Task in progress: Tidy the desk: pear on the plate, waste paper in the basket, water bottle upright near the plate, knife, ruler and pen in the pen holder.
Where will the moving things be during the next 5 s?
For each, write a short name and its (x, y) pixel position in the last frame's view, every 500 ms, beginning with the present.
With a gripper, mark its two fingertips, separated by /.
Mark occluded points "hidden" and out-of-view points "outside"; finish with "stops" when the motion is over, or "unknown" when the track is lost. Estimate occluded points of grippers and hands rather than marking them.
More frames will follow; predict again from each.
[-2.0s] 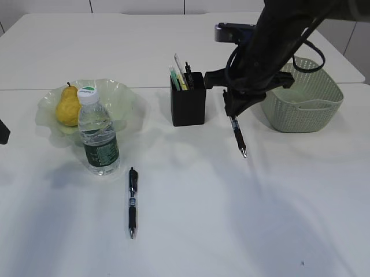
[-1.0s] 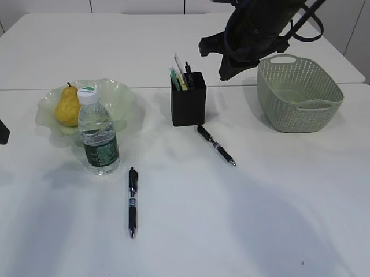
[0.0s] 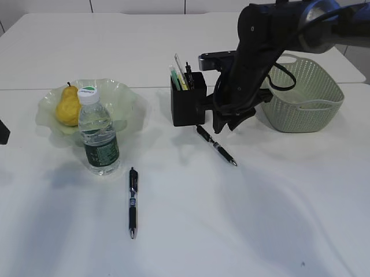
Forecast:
black pen: (216, 145) (216, 145) (216, 145) (216, 145) (216, 145) (216, 147) (214, 144) (214, 107) (210, 72) (195, 44) (188, 44)
robot's right gripper: (216, 130)/(229, 127) (214, 136)/(226, 133) (211, 144)/(223, 142) (211, 146)/(222, 144) (210, 150)/(222, 147) (214, 149)/(217, 149) (212, 147)/(216, 146) (216, 120)/(220, 119) (208, 71)/(211, 71) (194, 44)/(198, 44) (189, 45)/(192, 45)

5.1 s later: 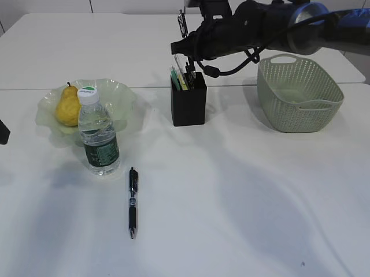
black pen: (187, 45) (187, 59) (187, 68) (186, 74) (186, 77) (189, 82) (192, 88) stops
robot's right gripper: (188, 50)/(191, 49) (187, 62)/(190, 62) (187, 71)/(190, 70) (186, 77)/(190, 77) (185, 78)/(191, 77) (184, 74)/(192, 73) (188, 50)/(198, 48) (216, 20)/(228, 19) (238, 26)/(252, 26) (246, 60)/(260, 58) (307, 127)/(321, 120)

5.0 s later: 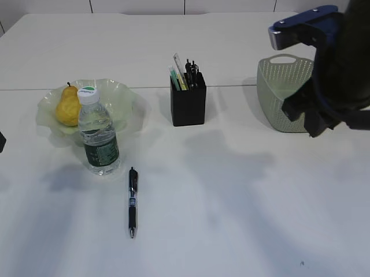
robot's left gripper: outside/(1, 146) outside/(28, 146) (44, 132)/(83, 131) (118, 148)/(155, 146) (133, 180)/(167, 178) (125, 181)/(156, 177) (131, 189)/(160, 186) (134, 192)/(163, 188) (134, 193)/(162, 190) (135, 191)/(163, 187) (135, 193)/(160, 190)
robot's right gripper: (312, 130)/(326, 124) (314, 134)/(329, 127) (318, 123)/(333, 116) (319, 123)/(335, 116) (322, 125)/(338, 119) (324, 124)/(340, 118) (325, 123)/(341, 116) stops

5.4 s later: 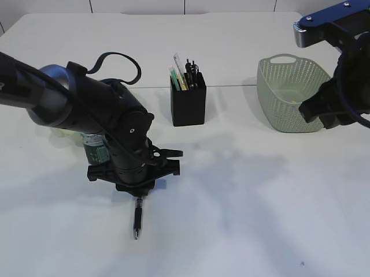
black pen: (139, 203) (147, 183) (155, 164) (170, 129) (191, 84) (186, 51) (184, 41) (182, 36) (179, 31) (182, 35) (185, 41)
robot's left gripper: (143, 192)/(149, 192) (140, 188)/(146, 188) (148, 174)/(152, 174) (186, 120)/(190, 121) (200, 76)/(203, 77) (190, 38)/(193, 38) (186, 29)/(189, 30) (188, 23)/(191, 23) (182, 19)/(185, 20) (179, 22)/(181, 22) (186, 23)/(189, 23)
robot's right gripper: (326, 123)/(342, 116) (326, 123)/(342, 116) (328, 121)/(344, 114) (329, 121)/(345, 114) (336, 125)/(352, 117) (337, 125)/(353, 117) (338, 125)/(353, 117) (341, 127)/(357, 119) stops

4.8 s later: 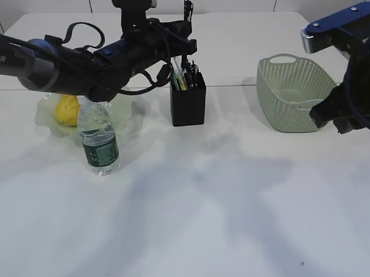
black pen: (186, 38) (185, 46) (184, 55) (183, 64) (187, 79) (193, 92) stops
robot's left gripper: (188, 23)/(190, 24) (183, 25)/(186, 25) (185, 41)/(187, 41) (186, 57)/(188, 57) (183, 59)/(191, 59) (180, 48)/(194, 48) (170, 18)/(185, 17) (104, 14)/(120, 12) (7, 29)/(28, 26) outside outside
robot's right gripper: (341, 127)/(358, 120) (341, 127)/(358, 120) (342, 128)/(358, 120) (342, 128)/(358, 120) (342, 127)/(358, 120) (343, 127)/(359, 119) (342, 126)/(358, 118) (357, 109)/outside (342, 112)/(362, 104) outside outside

